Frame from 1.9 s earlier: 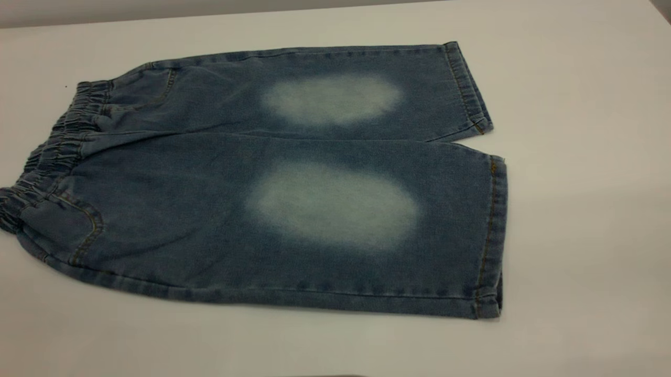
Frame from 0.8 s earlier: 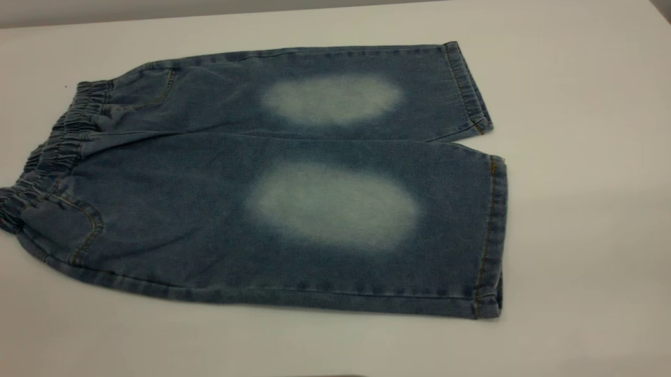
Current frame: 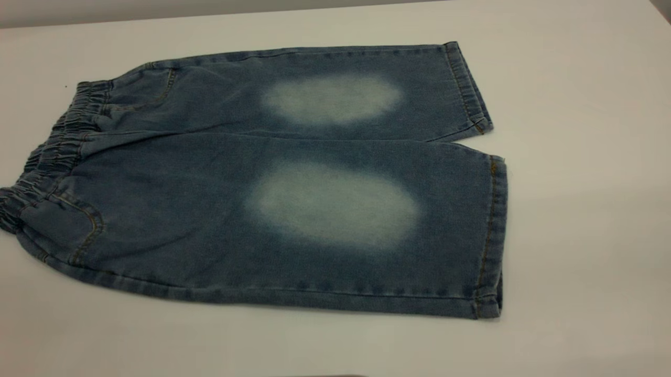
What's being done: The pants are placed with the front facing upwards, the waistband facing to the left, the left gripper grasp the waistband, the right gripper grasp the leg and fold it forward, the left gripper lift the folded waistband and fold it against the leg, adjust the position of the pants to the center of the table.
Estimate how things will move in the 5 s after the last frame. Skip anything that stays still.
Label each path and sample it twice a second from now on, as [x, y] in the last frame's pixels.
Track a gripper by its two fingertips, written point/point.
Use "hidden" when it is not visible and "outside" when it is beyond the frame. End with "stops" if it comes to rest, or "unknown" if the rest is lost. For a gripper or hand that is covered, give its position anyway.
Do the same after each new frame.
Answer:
left gripper: outside outside outside outside outside outside [35, 222]/[15, 235] [26, 222]/[13, 233] [59, 199]/[50, 206] [80, 177]/[71, 185] [81, 176]/[72, 184]
right gripper: outside outside outside outside [600, 54]/[663, 84] [598, 48]/[660, 77] [596, 42]/[657, 70] [589, 113]/[650, 149] [584, 181]/[646, 228] [542, 245]/[595, 293] [490, 299]/[546, 335]

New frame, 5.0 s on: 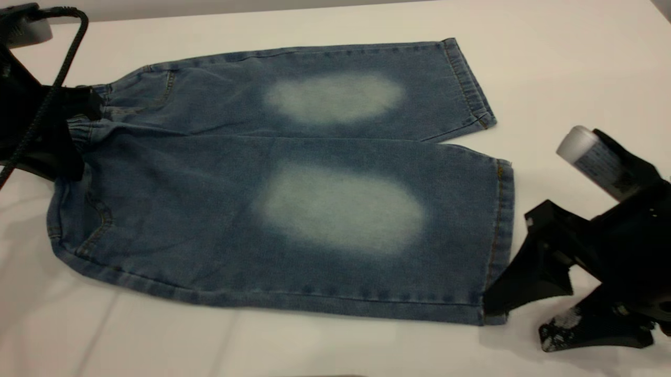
blue denim pants: [285, 182] [285, 182] [283, 178] [275, 175] [246, 139] [272, 96] [264, 95] [263, 100] stops
left gripper: [81, 176]/[72, 184] [81, 176]/[72, 184] [81, 176]/[72, 184] [79, 175]/[70, 183] [75, 121]/[67, 129] [79, 32]/[72, 39] [82, 66]/[74, 74] [103, 65]/[92, 75] [119, 58]/[82, 77] [77, 76]/[27, 96] [44, 94]/[0, 119]
right gripper: [485, 304]/[542, 338] [456, 279]/[506, 313] [427, 257]/[470, 296] [413, 236]/[432, 247] [391, 70]/[403, 82] [397, 7]/[405, 19] [402, 24]/[406, 40] [402, 31]/[408, 48] [400, 13]/[406, 50] [369, 0]/[387, 39] [337, 3]/[366, 40]

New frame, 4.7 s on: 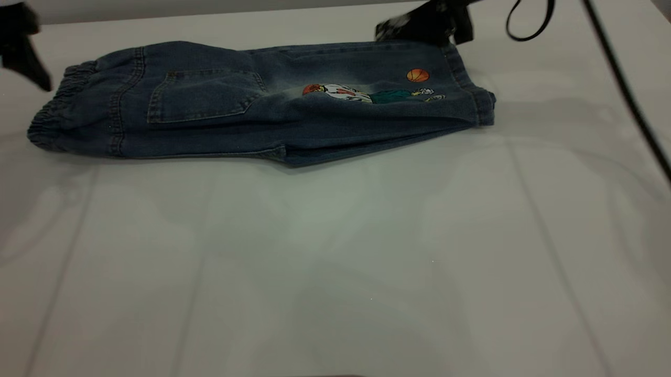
blue denim pants: [260, 102] [260, 102] [260, 102] [265, 100] [273, 98] [287, 94] [301, 91] [314, 92] [323, 98] [344, 104] [364, 108]
left gripper: [49, 89]/[0, 107] [41, 96]/[0, 125] [34, 104]/[0, 144] [58, 108]/[26, 152] [87, 102]/[62, 143] outside outside outside outside outside [438, 31]/[430, 42]
right gripper: [351, 0]/[376, 32] [329, 4]/[360, 44] [308, 9]/[344, 56] [305, 10]/[344, 59] [306, 12]/[345, 61] [282, 36]/[326, 74] [253, 64]/[303, 90] [254, 58]/[305, 76] [293, 8]/[339, 21] outside outside

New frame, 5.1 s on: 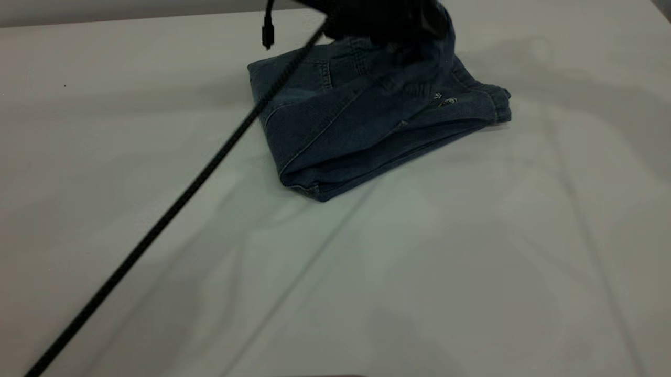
blue denim pants: [367, 109] [368, 108] [369, 106] [370, 107] [357, 123] [339, 143] stops
right gripper: outside outside outside outside [344, 145]/[402, 132] [311, 165]/[374, 159] outside outside outside outside outside

